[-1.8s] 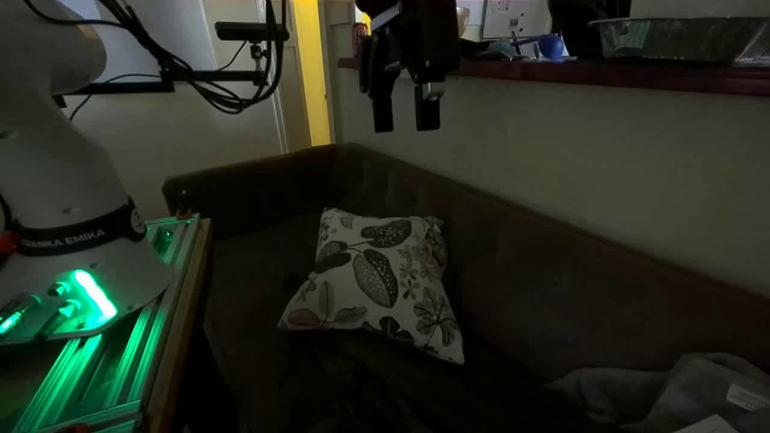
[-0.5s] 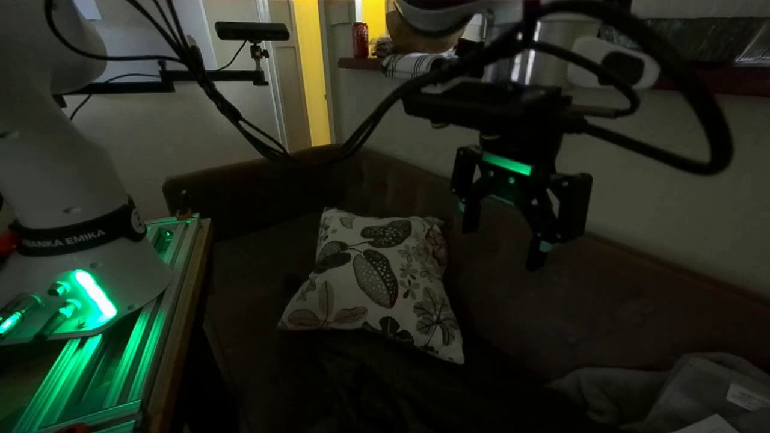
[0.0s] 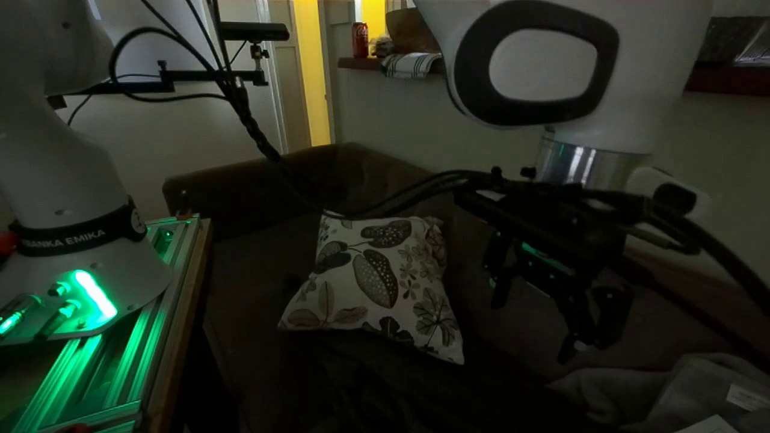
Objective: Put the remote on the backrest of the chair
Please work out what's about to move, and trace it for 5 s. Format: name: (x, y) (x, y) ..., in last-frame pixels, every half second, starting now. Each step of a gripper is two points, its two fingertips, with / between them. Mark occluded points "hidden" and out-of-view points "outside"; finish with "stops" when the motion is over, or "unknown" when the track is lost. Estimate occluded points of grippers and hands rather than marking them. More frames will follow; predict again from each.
gripper: (563, 355)/(501, 307) outside/(528, 392) outside/(516, 411) outside outside outside outside outside outside outside outside

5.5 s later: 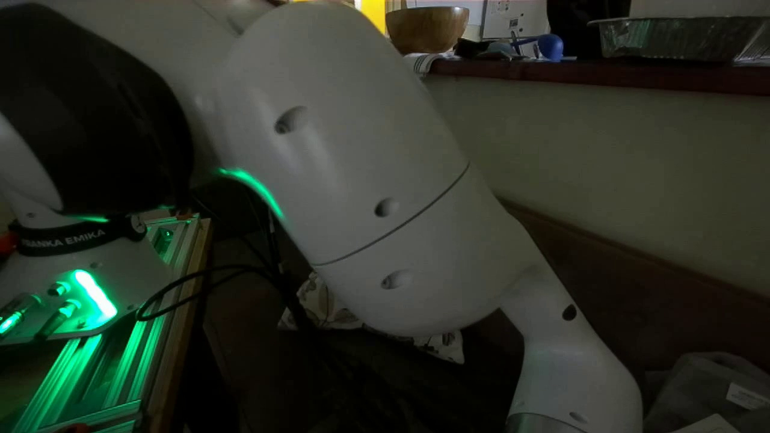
black remote control: hidden hidden hidden hidden hidden (504, 348) (503, 258) (497, 205) (485, 192) (473, 180) (470, 177)
gripper: outside outside outside outside (527, 376)/(487, 361) (534, 357)/(495, 345) (530, 229)/(501, 234) (492, 188)/(473, 198) (492, 191)/(472, 201) (473, 176)/(458, 187) (465, 165)/(453, 176)

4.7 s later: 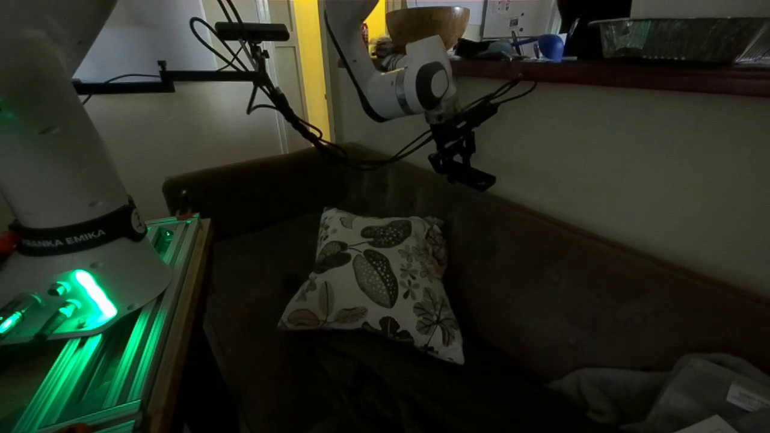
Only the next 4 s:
gripper: (467, 169)/(453, 180) (467, 167)/(456, 178) (475, 168)/(464, 181) (475, 175)/(463, 188) (477, 169)/(461, 187) (477, 167)/(459, 186) (473, 163)/(454, 182) (458, 170)/(437, 186) (452, 194)/(421, 205)

